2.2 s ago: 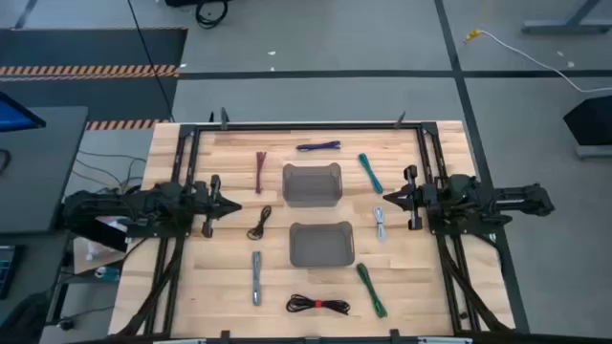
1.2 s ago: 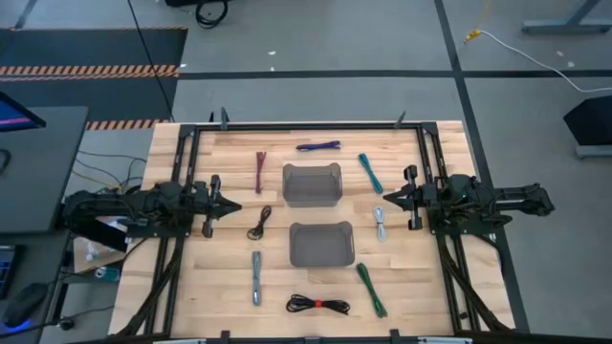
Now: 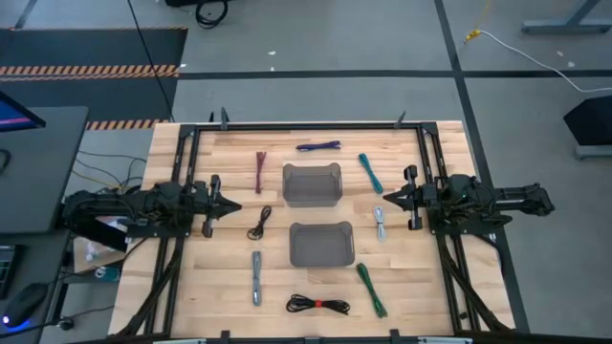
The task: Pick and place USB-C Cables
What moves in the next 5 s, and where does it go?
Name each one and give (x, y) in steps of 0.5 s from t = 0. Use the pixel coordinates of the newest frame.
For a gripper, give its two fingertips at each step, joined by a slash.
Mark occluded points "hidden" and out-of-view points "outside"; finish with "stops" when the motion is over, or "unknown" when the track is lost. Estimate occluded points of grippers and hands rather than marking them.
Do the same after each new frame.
robot's left gripper: (242, 207)/(241, 209) (242, 208)/(241, 209) (242, 202)/(241, 203) (235, 191)/(235, 192) (213, 172)/(211, 176) (200, 155)/(199, 169) (201, 156)/(200, 169) (200, 156)/(200, 169) (202, 159)/(202, 172) (203, 162)/(204, 175) (212, 166)/(215, 178)
robot's right gripper: (383, 197)/(383, 196) (383, 197)/(383, 196) (388, 192)/(388, 191) (415, 168)/(415, 167) (375, 144)/(375, 139) (364, 119)/(367, 114) (344, 131)/(346, 126) (347, 134)/(350, 128) (367, 135)/(374, 124) (375, 149)/(384, 140) (382, 162)/(391, 154)

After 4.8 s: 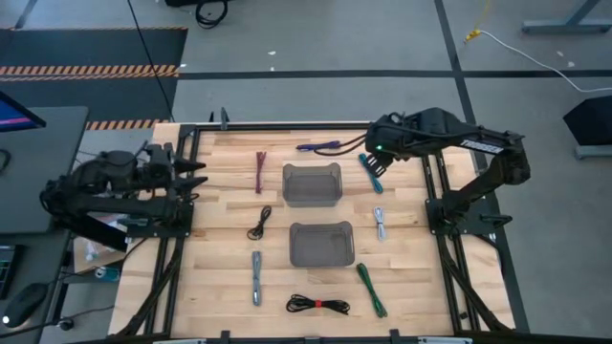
teal cable bundle: (370, 173) (370, 173) (370, 173) (370, 173) (370, 173) (370, 173) (370, 174) (369, 173) (367, 167) (357, 149) (338, 112)
robot's left gripper: (208, 166)/(210, 178) (218, 166)/(221, 179) (220, 162)/(224, 173) stops
robot's right gripper: (378, 154)/(387, 146) (382, 174)/(391, 167) (373, 173)/(381, 167) (366, 169)/(373, 165) (369, 175)/(379, 171) (366, 173)/(376, 169) (364, 184)/(373, 180) (368, 182)/(373, 179) (371, 179)/(371, 179) (360, 152)/(360, 152) (341, 116)/(342, 115)

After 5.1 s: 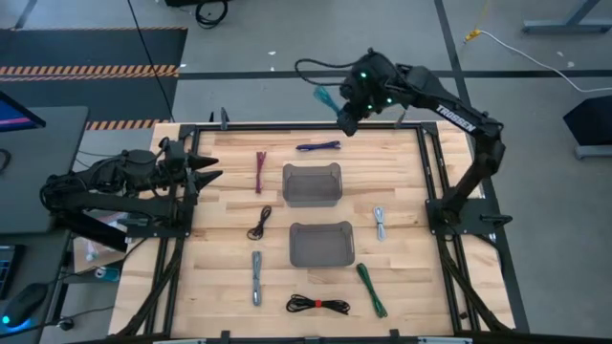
teal cable bundle: (334, 104) (316, 157) (313, 181) (309, 184) (312, 183) (311, 187) (313, 195) stops
robot's left gripper: (220, 161)/(224, 172) (220, 161)/(224, 172) (220, 162)/(224, 174) (220, 162)/(224, 174) (220, 163)/(224, 174) (220, 163)/(224, 174) (220, 163)/(224, 174) (220, 163)/(224, 175) (220, 164)/(224, 175) (220, 165)/(224, 175) (235, 167)/(243, 175)
robot's right gripper: (336, 117)/(336, 116) (323, 166)/(323, 166) (322, 187)/(322, 186) (314, 187)/(314, 186) (316, 183)/(316, 183) (317, 190)/(317, 190) (316, 193)/(317, 188) (311, 170)/(311, 165) (316, 141)/(318, 136) (315, 158)/(318, 151) (304, 162)/(305, 154)

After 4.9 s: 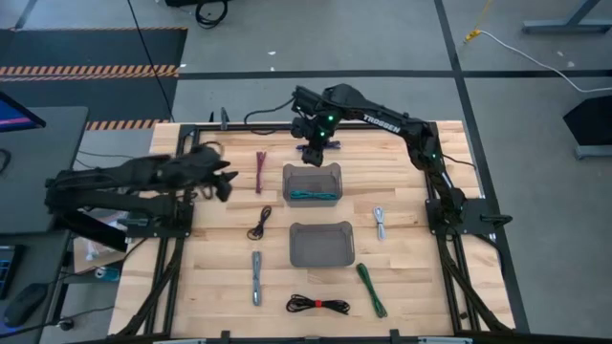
maroon cable bundle: (260, 171) (260, 171) (260, 171) (261, 171) (263, 171) (261, 167) (258, 156) (262, 161) (269, 171) stops
robot's left gripper: (232, 165)/(240, 174) (244, 172)/(252, 179) (256, 165)/(265, 169) (255, 169)/(264, 172) (260, 172)/(269, 176) (263, 175)/(263, 175) (260, 163)/(261, 164) (261, 156)/(262, 157) (273, 175)/(273, 176) stops
robot's right gripper: (304, 164)/(306, 156) (305, 141)/(306, 132) (328, 114)/(328, 102) (330, 115)/(330, 103) (330, 116)/(330, 104) (330, 116)/(330, 104) (330, 115)/(330, 103) (334, 116)/(335, 105) (329, 135)/(331, 125) (315, 153)/(316, 144) (323, 133)/(326, 121)

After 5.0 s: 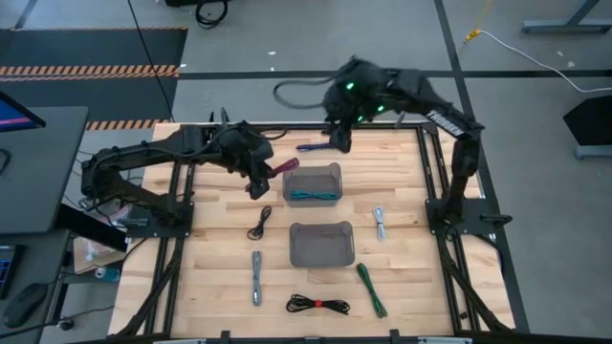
maroon cable bundle: (273, 174) (295, 179) (306, 177) (318, 184) (312, 174) (312, 181) stops
robot's left gripper: (276, 174)/(276, 175) (298, 179)/(298, 179) (308, 180)/(309, 181) (320, 185)/(320, 186) (313, 175)/(313, 176) (313, 183)/(313, 184) (314, 181)/(314, 186) (303, 190)/(303, 193) (291, 178)/(292, 181) (258, 161)/(259, 165) (239, 153)/(240, 158)
robot's right gripper: (323, 133)/(326, 121) (345, 106)/(348, 95) (349, 104)/(352, 93) (347, 103)/(351, 92) (347, 104)/(350, 93) (347, 104)/(350, 93) (347, 106)/(350, 95) (363, 126)/(367, 117) (362, 139)/(367, 130) (365, 168)/(371, 160) (378, 199)/(388, 190)

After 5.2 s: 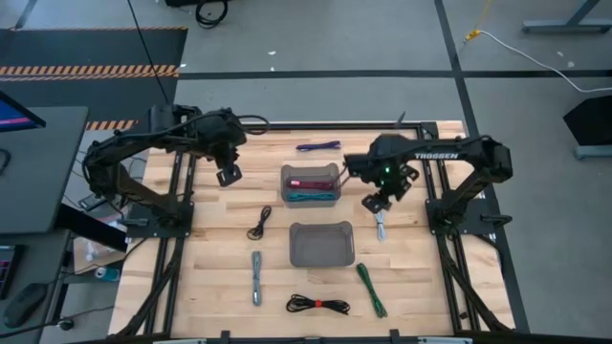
white cable bundle: (380, 224) (380, 224) (380, 224) (380, 224) (375, 218) (367, 210) (360, 201) (348, 196) (333, 194) (329, 194) (325, 195)
robot's left gripper: (236, 151)/(238, 156) (236, 151)/(238, 156) (236, 151)/(238, 156) (236, 151)/(238, 156) (236, 151)/(238, 156) (237, 151)/(239, 156) (237, 151)/(239, 156) (265, 166)/(265, 171) (296, 181)/(293, 191) (321, 180)/(316, 197) (325, 185)/(319, 201)
robot's right gripper: (388, 212)/(398, 203) (382, 229)/(394, 223) (368, 229)/(382, 227) (369, 221)/(381, 220) (371, 226)/(383, 227) (378, 228)/(381, 228) (366, 219)/(368, 218) (337, 190)/(338, 189) (331, 201)/(331, 200) (328, 204)/(328, 202) (321, 202)/(321, 200)

